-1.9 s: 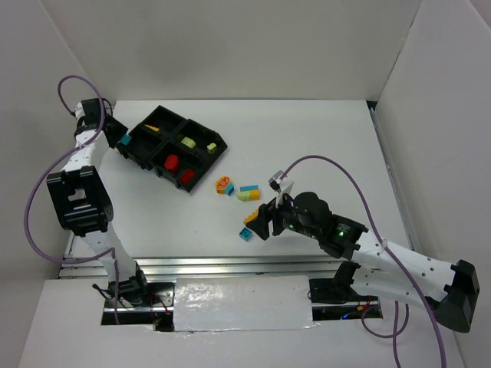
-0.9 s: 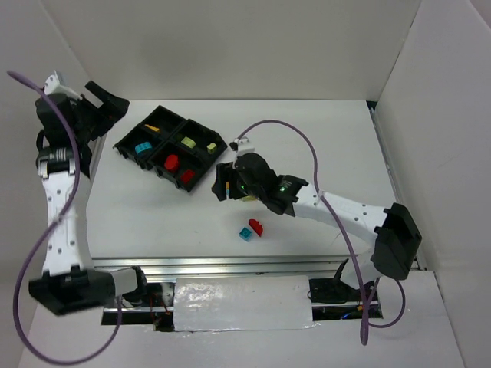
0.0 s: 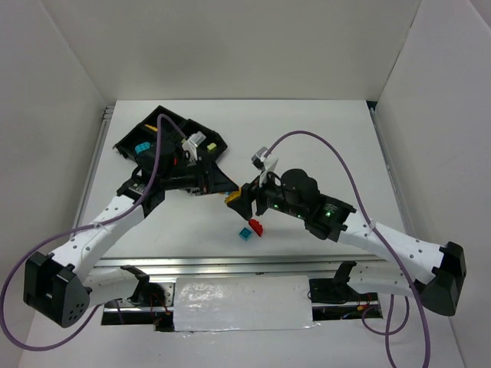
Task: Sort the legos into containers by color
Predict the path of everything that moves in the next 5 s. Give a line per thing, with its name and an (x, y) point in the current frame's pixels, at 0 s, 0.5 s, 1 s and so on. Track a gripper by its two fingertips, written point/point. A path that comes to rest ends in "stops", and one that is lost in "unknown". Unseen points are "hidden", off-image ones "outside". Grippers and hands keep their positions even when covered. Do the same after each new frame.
flat yellow lego: (232, 196) (232, 195) (232, 193) (234, 179) (191, 129) (166, 107) (168, 120) hidden (172, 131) stops
red curved lego: (255, 227) (255, 227) (255, 227) (255, 227) (255, 227) (255, 227) (255, 227) (255, 227) (255, 227) (256, 227) (248, 217)
robot's left gripper: (226, 189)/(238, 187) (240, 191)/(248, 191) (242, 190)/(247, 190) (239, 186)/(245, 185) (183, 122)/(192, 116) (160, 104)/(167, 98) (155, 114)/(170, 101) (163, 113)/(184, 99) (172, 180)/(196, 173) (166, 193)/(191, 190) (167, 193)/(192, 191)
robot's right gripper: (228, 202)/(242, 189) (230, 198)/(246, 186) (231, 196)/(247, 185) (226, 200)/(247, 184) (241, 198)/(265, 189) (253, 206)/(277, 197) (253, 209)/(277, 200) (247, 208)/(272, 203) (251, 215)/(268, 212) (249, 223)/(260, 220) (252, 221)/(259, 220)

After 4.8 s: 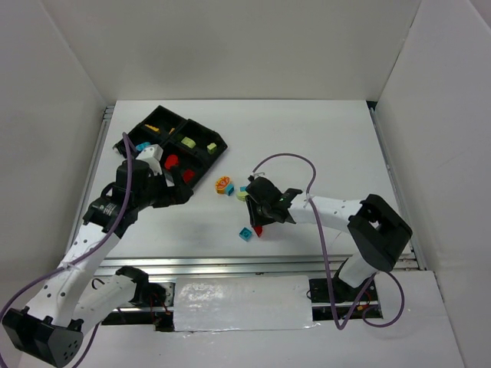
red curved lego: (257, 228) (237, 204) (216, 181) (196, 162) (191, 163) stops
teal square lego: (245, 234) (245, 234) (245, 234) (245, 234) (245, 234) (245, 234) (245, 234) (245, 234) hidden hidden (148, 140)
robot's left gripper: (167, 194)/(192, 191) (167, 194)/(191, 192) (152, 194)/(178, 190) (137, 194)/(164, 187) (140, 194)/(167, 187) (147, 193)/(173, 188) (217, 224)/(240, 232) (238, 224)/(257, 235) (237, 226)/(246, 231) (145, 142)/(154, 136) (134, 132)/(143, 125)
robot's right gripper: (251, 223)/(260, 221) (253, 220)/(259, 219) (237, 190)/(244, 189) (190, 152)/(196, 153) (173, 152)/(189, 153) (213, 160)/(235, 161) (283, 172)/(308, 177) (301, 183)/(326, 187) (299, 187)/(325, 190) (291, 193)/(316, 195) (276, 205)/(300, 204)

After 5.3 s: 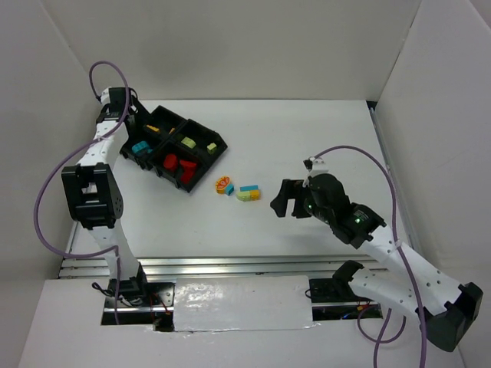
lime green lego: (243, 195) (243, 195) (243, 195) (245, 196) (254, 190) (251, 192) hidden hidden hidden (240, 196) (242, 201)
yellow square lego: (255, 195) (255, 195) (255, 195) (256, 195) (266, 194) (263, 202) (260, 202) (260, 200) (253, 205) (249, 212) (251, 220)
long teal lego: (249, 188) (249, 188) (249, 188) hidden hidden hidden hidden (263, 193) (256, 196) (252, 201) (254, 208)
robot's left gripper: (128, 136)/(146, 121) (137, 143)/(158, 126) (147, 183)/(172, 176) (149, 190)/(175, 186) (191, 201)/(208, 199) (242, 196)/(256, 199) (250, 190)/(260, 193) (254, 191)/(259, 193) (246, 185)/(250, 189) (246, 198)/(246, 204) (251, 204)/(250, 210)
robot's right gripper: (272, 203)/(295, 202) (248, 193)/(272, 191) (240, 187)/(263, 185) (243, 189)/(260, 187) (257, 181)/(275, 187) (256, 184)/(272, 195) (256, 183)/(272, 195) (252, 182)/(273, 196) (268, 179)/(286, 180) (255, 221)/(258, 201) (251, 218)/(251, 207)

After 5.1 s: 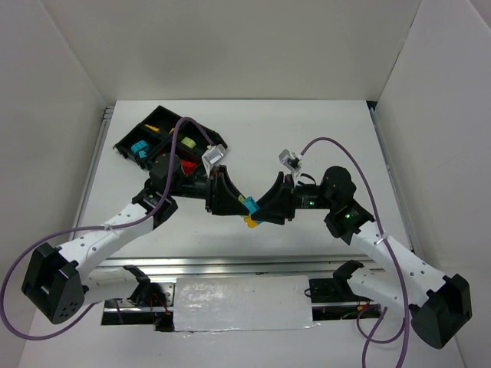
lime green lego: (243, 202) (244, 202) (245, 202) (242, 186) hidden (201, 129) hidden (200, 145) stops
yellow square lego: (252, 221) (252, 222) (258, 216) (271, 194) (283, 185) (282, 188) (275, 190) (270, 194) (268, 196) stops
long teal lego: (254, 209) (255, 209) (260, 203) (276, 183) (291, 174) (289, 177) (281, 179) (276, 182) (274, 184) stops
robot's left gripper: (251, 206)/(250, 212) (251, 205)/(251, 212) (251, 205)/(251, 212) (242, 170)/(248, 174) (200, 123)/(209, 120) (188, 129)/(206, 123) (192, 134)/(213, 128) (254, 191)/(256, 206) (266, 194)/(266, 207) (268, 193)/(267, 200) (267, 193)/(266, 201)
robot's right gripper: (251, 216)/(250, 208) (250, 219)/(250, 213) (256, 213)/(256, 206) (271, 185)/(276, 182) (284, 180)/(290, 180) (283, 183)/(289, 182) (274, 183)/(279, 182) (270, 190)/(271, 186) (269, 193)/(268, 189) stops

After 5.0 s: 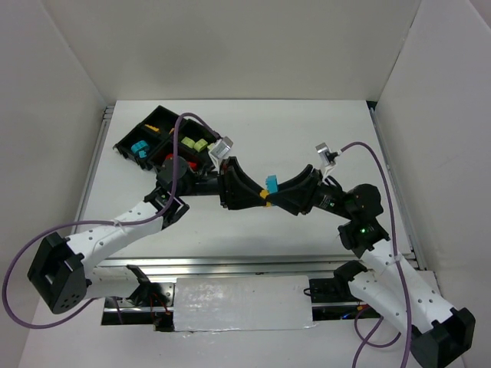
yellow square lego: (266, 198) (224, 163) (181, 129) hidden (165, 125) (169, 130) stops
long teal lego: (272, 186) (278, 184) (284, 182) (285, 183) (281, 186) (269, 200) (268, 211) (268, 212) (263, 204) (186, 144) (135, 141)
robot's left gripper: (267, 193)/(266, 201) (245, 181)/(245, 189) (169, 125)/(178, 121) (152, 102)/(160, 96) (148, 115)/(167, 102) (186, 120)/(200, 111) (246, 172)/(247, 191) (269, 197)/(266, 215) (273, 203)/(272, 210) (180, 122)/(188, 118) (122, 141)/(129, 134)
robot's right gripper: (267, 194)/(267, 189) (267, 191)/(269, 187) (274, 187)/(279, 185) (275, 189)/(281, 188) (273, 192)/(279, 190) (263, 209)/(265, 204) (264, 221)/(264, 215) (264, 225)/(263, 218) (263, 220)/(263, 211) (259, 211)/(271, 201) (260, 211)/(274, 204)

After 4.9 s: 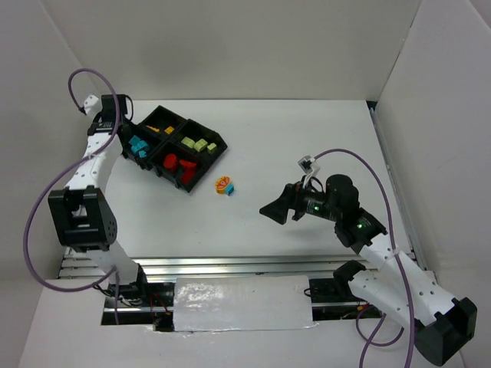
orange patterned round lego: (222, 185) (222, 185) (222, 185) hidden (222, 185) (220, 185) (219, 185) (217, 194) (217, 199) (219, 188) hidden
small teal lego: (229, 189) (229, 189) hidden hidden (229, 189) (229, 189) hidden hidden hidden (228, 215) (230, 221)
robot's left gripper: (123, 138)/(129, 130) (119, 143)/(135, 126) (133, 143)/(152, 124) (154, 171)/(178, 168) (156, 186)/(179, 184) (159, 186)/(182, 185) (159, 186)/(183, 185) (160, 185)/(183, 183) (214, 201)/(228, 197) (226, 202)/(231, 200) (196, 158)/(204, 155)
robot's right gripper: (260, 209)/(274, 202) (259, 214)/(272, 207) (226, 198)/(247, 193) (224, 206)/(239, 193) (223, 196)/(235, 183) (225, 197)/(235, 184) (225, 193)/(229, 186) (232, 204)/(238, 198) (219, 211)/(226, 204) (223, 210)/(229, 204) (230, 228)/(235, 221)

